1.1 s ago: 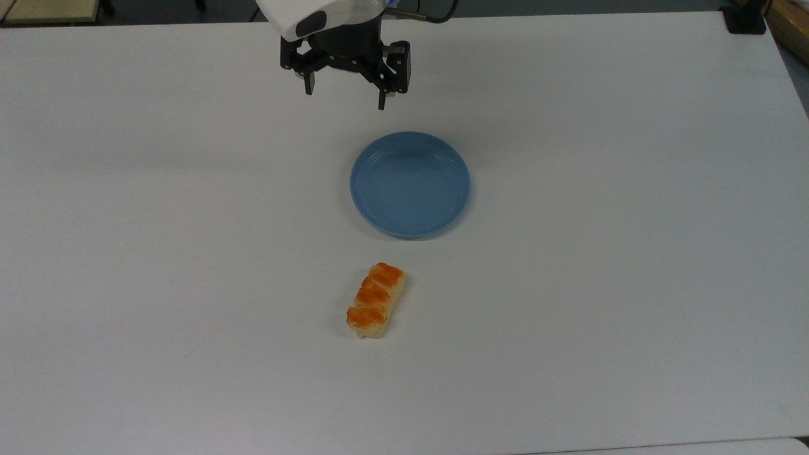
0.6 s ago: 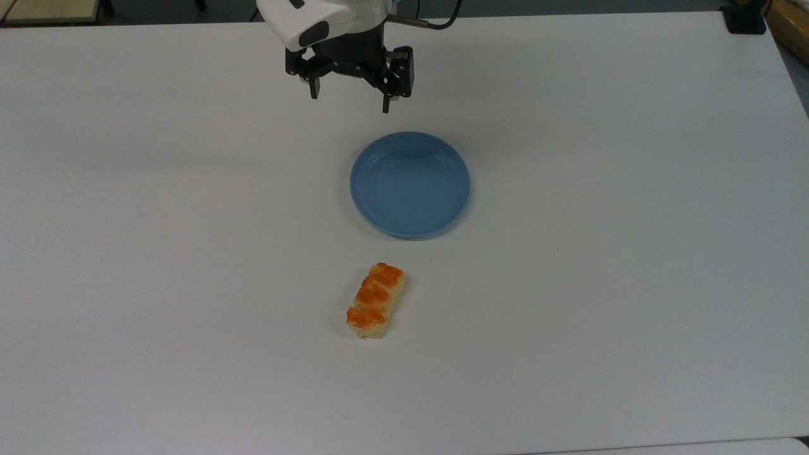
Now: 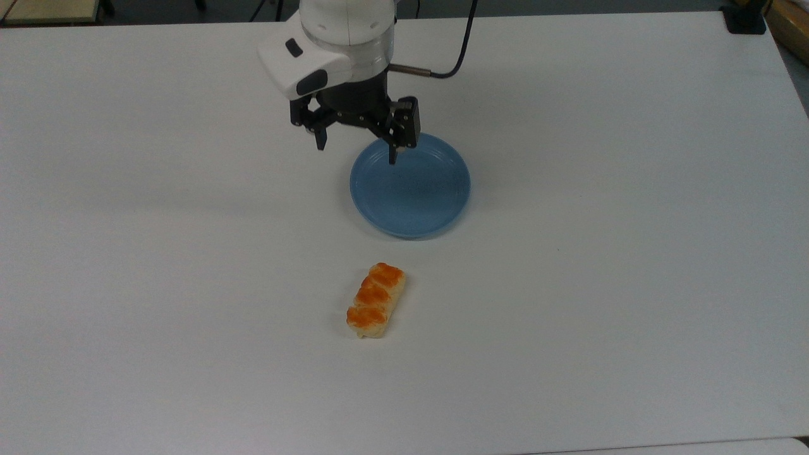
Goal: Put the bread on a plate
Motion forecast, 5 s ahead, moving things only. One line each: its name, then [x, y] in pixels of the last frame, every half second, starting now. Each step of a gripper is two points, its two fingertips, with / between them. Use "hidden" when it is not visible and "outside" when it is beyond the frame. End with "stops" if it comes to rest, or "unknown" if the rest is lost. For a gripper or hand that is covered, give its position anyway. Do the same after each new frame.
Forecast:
golden bread loaf: [375, 301] [375, 301] [375, 301] [375, 301] [375, 303] [369, 286] [385, 197] [398, 165] [406, 170] [407, 181] [407, 181]
gripper: [325, 145]/[390, 158] [330, 235]/[389, 255] [347, 276]/[401, 298] [353, 287]/[404, 308] [370, 298]/[391, 307] [364, 282]/[388, 293] [373, 175]/[401, 182] [402, 153]/[426, 157] [392, 166]/[422, 173] [388, 173]/[437, 187] [365, 135]/[423, 149]

